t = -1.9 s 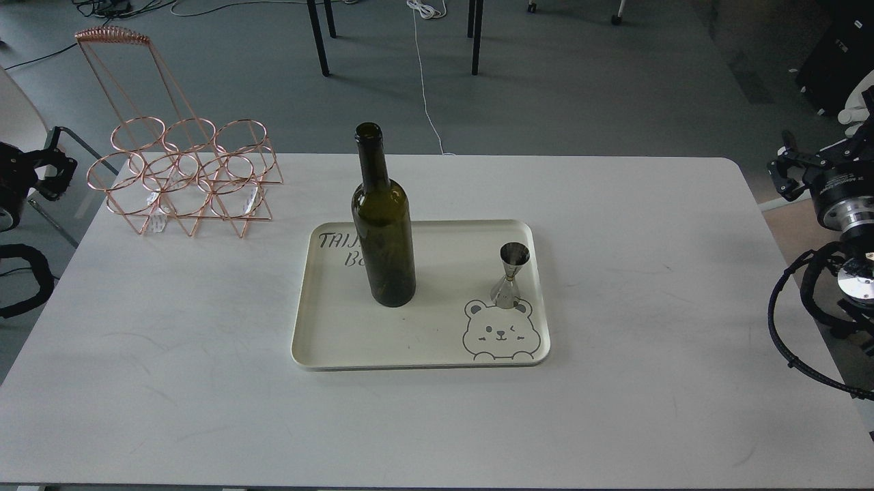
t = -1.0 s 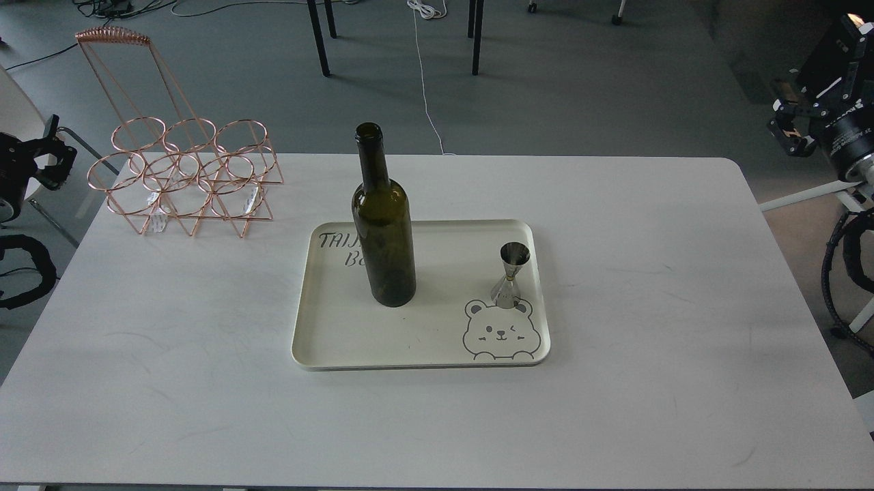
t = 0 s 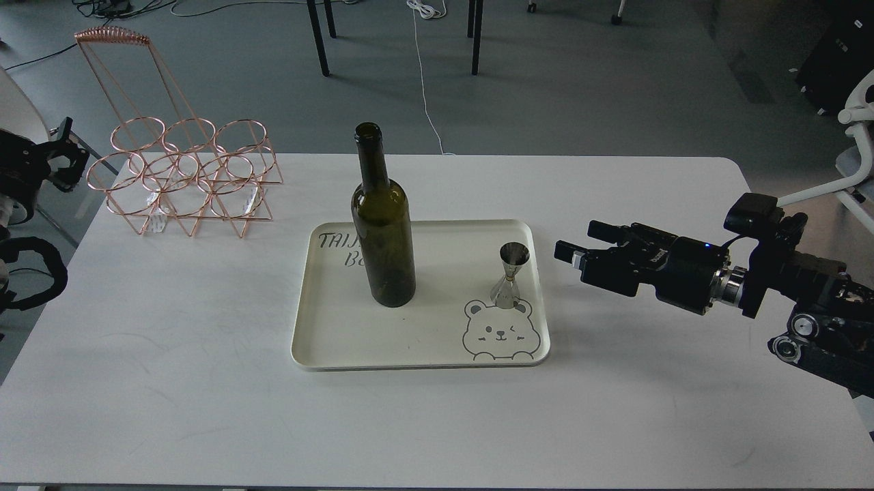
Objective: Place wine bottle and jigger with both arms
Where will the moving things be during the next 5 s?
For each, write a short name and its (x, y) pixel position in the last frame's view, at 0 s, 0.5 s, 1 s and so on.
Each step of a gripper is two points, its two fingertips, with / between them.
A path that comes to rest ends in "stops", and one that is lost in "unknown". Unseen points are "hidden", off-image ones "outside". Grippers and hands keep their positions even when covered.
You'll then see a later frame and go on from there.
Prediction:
steel double jigger: (509, 276) (509, 276) (509, 276) (509, 276) (520, 276) (574, 267) (629, 259) (658, 256) (652, 266) stops
robot's right gripper: (557, 251)/(587, 233) (519, 279)/(547, 249) (499, 287)/(518, 264) (494, 275)/(498, 270) (499, 256)/(499, 255) (559, 207)/(560, 206) (631, 209)/(632, 208) (639, 225)/(643, 224) (631, 241)/(639, 238) (626, 246)/(646, 238) (623, 248)/(651, 237)

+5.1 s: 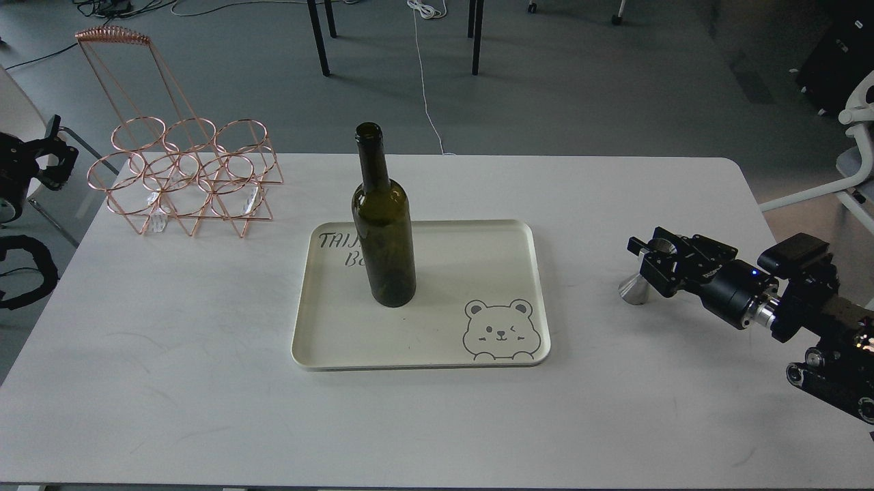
dark green wine bottle: (384, 228) (384, 228) (384, 228) (384, 228) (384, 228) (384, 228) (384, 228) (384, 228) (385, 229) (369, 207) (301, 142)
robot's left gripper: outside/(48, 115) outside/(41, 113) outside/(66, 88) outside/(118, 60) (252, 110)/(221, 116) (348, 160)/(305, 130) (399, 170)/(358, 139) (402, 171)/(379, 154) (397, 166)/(387, 158) (391, 156)/(385, 152) (299, 58)/(293, 54)
robot's right gripper: (629, 248)/(662, 236) (687, 199)/(725, 193) (779, 11)/(792, 47) outside/(809, 55) (872, 19)/(807, 70) outside/(810, 65) outside/(811, 66) outside/(815, 64) stops

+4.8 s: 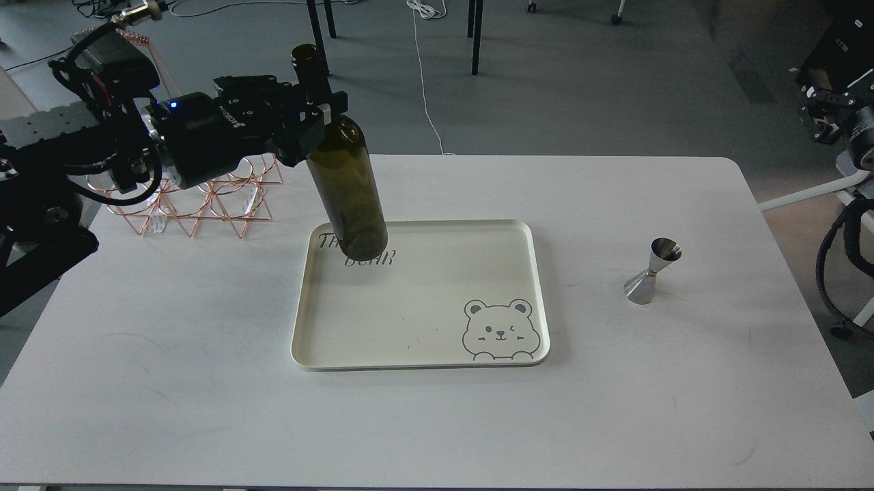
dark green wine bottle: (340, 168) (236, 101) (200, 90) (189, 87) (196, 99) (212, 124) (211, 138) (210, 146) (209, 153) stops
robot's left gripper: (344, 96)/(338, 91) (219, 7)/(212, 4) outside outside (178, 9)/(171, 7) (211, 48)/(201, 44) (206, 68)/(188, 63) (213, 68)/(164, 56) outside outside outside/(4, 69)
robot's right gripper: outside/(818, 64) outside/(816, 64) outside/(817, 65) outside/(817, 66) outside/(817, 68) outside/(817, 69) outside/(817, 70) outside/(817, 69) outside/(820, 69) outside/(853, 61) outside/(863, 94)

